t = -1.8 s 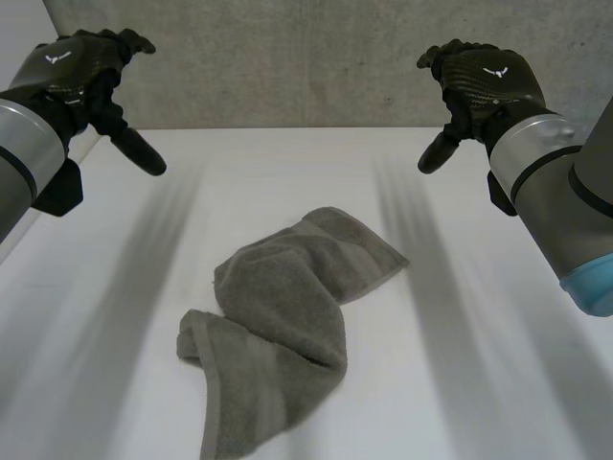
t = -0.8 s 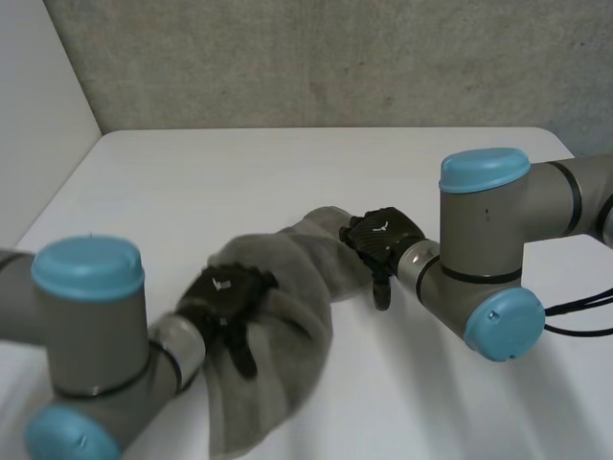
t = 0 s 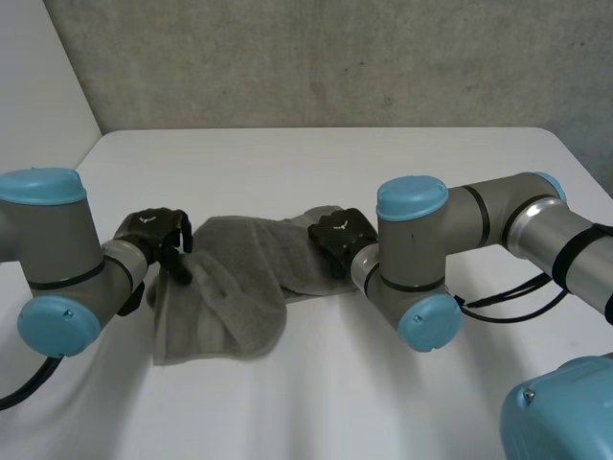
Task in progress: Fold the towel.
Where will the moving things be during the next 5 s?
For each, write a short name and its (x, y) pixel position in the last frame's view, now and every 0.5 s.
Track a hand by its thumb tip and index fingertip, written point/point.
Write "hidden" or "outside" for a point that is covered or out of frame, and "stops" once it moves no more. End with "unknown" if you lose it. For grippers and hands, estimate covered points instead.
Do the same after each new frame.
gray towel: (254, 278) (252, 267) (250, 260) (248, 264) (249, 265) (255, 253) (252, 248) (246, 247) (239, 246) (233, 246) (226, 245)
left robot hand: (186, 280)/(188, 248) (169, 244)/(173, 220) (148, 232)/(153, 195) (143, 297)/(152, 222) (177, 351)/(197, 290) (179, 309)/(189, 258) (170, 259)/(176, 227) (157, 233)/(170, 207) (145, 217)/(160, 191) (132, 201)/(150, 176) (120, 185)/(140, 160)
right robot hand: (339, 276)/(312, 235) (355, 277)/(325, 226) (365, 283)/(331, 223) (356, 298)/(323, 238) (352, 306)/(320, 246) (332, 291)/(309, 236) (331, 268)/(310, 219) (307, 278)/(292, 229) (296, 281)/(283, 236) (289, 279)/(276, 239) (283, 278)/(270, 243)

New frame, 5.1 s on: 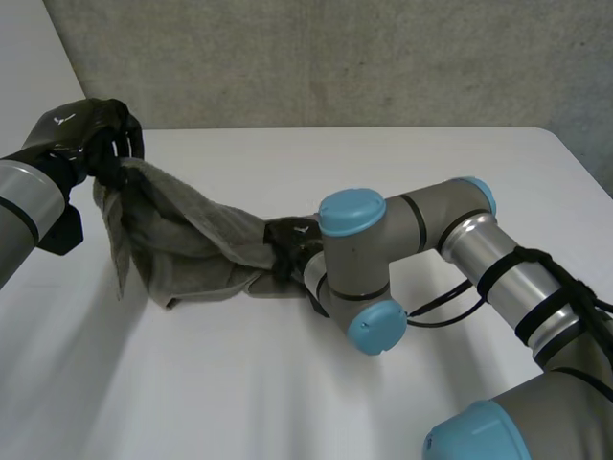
gray towel: (225, 244) (271, 215) (285, 108) (298, 200) (302, 219) (307, 238) (309, 249) (309, 238) (315, 230) (326, 229) (311, 251)
left robot hand: (118, 182)/(138, 157) (149, 203)/(159, 174) (160, 77)/(159, 42) (167, 178)/(182, 158) (170, 203)/(183, 180) (172, 228)/(184, 203) (174, 244)/(186, 218) (175, 252)/(187, 226) (180, 262)/(187, 230) (163, 215)/(169, 189) (160, 203)/(170, 184)
right robot hand: (282, 278)/(269, 243) (362, 170)/(338, 143) (373, 51)/(350, 34) (355, 207)/(320, 180) (369, 254)/(341, 216) (383, 301)/(363, 253) (393, 338)/(378, 282) (415, 308)/(400, 261) (456, 264)/(443, 228) (485, 227)/(467, 196) (493, 219)/(460, 196)

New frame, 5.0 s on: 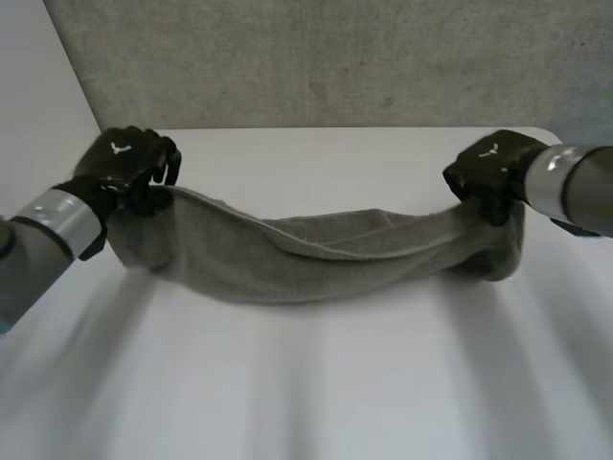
gray towel: (311, 251) (321, 24) (287, 190) (290, 212) (293, 234) (295, 246) (309, 245) stops
left robot hand: (160, 203)/(170, 184) outside (139, 209)/(147, 185) (147, 206)/(155, 185) (155, 202)/(163, 184) (161, 197)/(167, 181) (167, 193)/(176, 157) (165, 203)/(176, 162) (156, 243)/(171, 201) (153, 256)/(166, 220) (152, 262)/(162, 232)
right robot hand: (493, 219)/(460, 196) outside (421, 215)/(387, 173) (422, 222)/(390, 188) (423, 230)/(394, 203) (424, 229)/(400, 207) (462, 201)/(419, 162) (450, 203)/(409, 148) (445, 264)/(415, 206) (461, 278)/(436, 225) (481, 276)/(459, 231)

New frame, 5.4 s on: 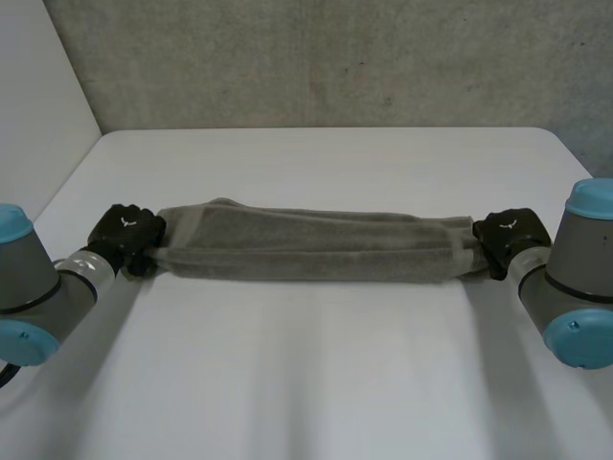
gray towel: (311, 244) (313, 248) (356, 254) (316, 249) (308, 257) (305, 261) (297, 260) (291, 259) (291, 259) (296, 258) (301, 257)
left robot hand: (151, 266)/(159, 241) (148, 268)/(160, 237) (139, 269)/(158, 222) (145, 237)/(162, 185) (201, 247)/(220, 192) (260, 272)/(279, 217) (254, 273)/(259, 223) (234, 259)/(234, 207) (233, 251)/(236, 195) (225, 253)/(224, 200) (218, 255)/(213, 204)
right robot hand: (497, 275)/(478, 236) (499, 277)/(481, 238) (561, 252)/(546, 214) (308, 218)/(283, 174) (360, 259)/(324, 206) (385, 293)/(351, 232) (388, 310)/(359, 249) (384, 305)/(358, 247) (382, 297)/(357, 240) (385, 301)/(363, 248) (388, 304)/(368, 256)

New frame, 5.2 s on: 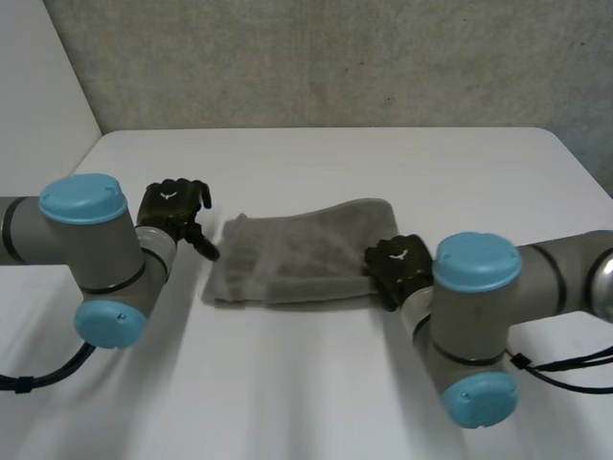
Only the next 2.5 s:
gray towel: (303, 257) (316, 262) (330, 268) (339, 272) (337, 275) (333, 278)
left robot hand: (215, 256)/(208, 206) (246, 252)/(243, 198) (277, 248)/(279, 189) (297, 263)/(301, 206) (291, 296)/(297, 243) (279, 306)/(287, 249)
right robot hand: (389, 306)/(370, 260) (393, 291)/(367, 230) (398, 275)/(364, 200) (392, 278)/(361, 199) (378, 302)/(355, 232) (374, 312)/(350, 245)

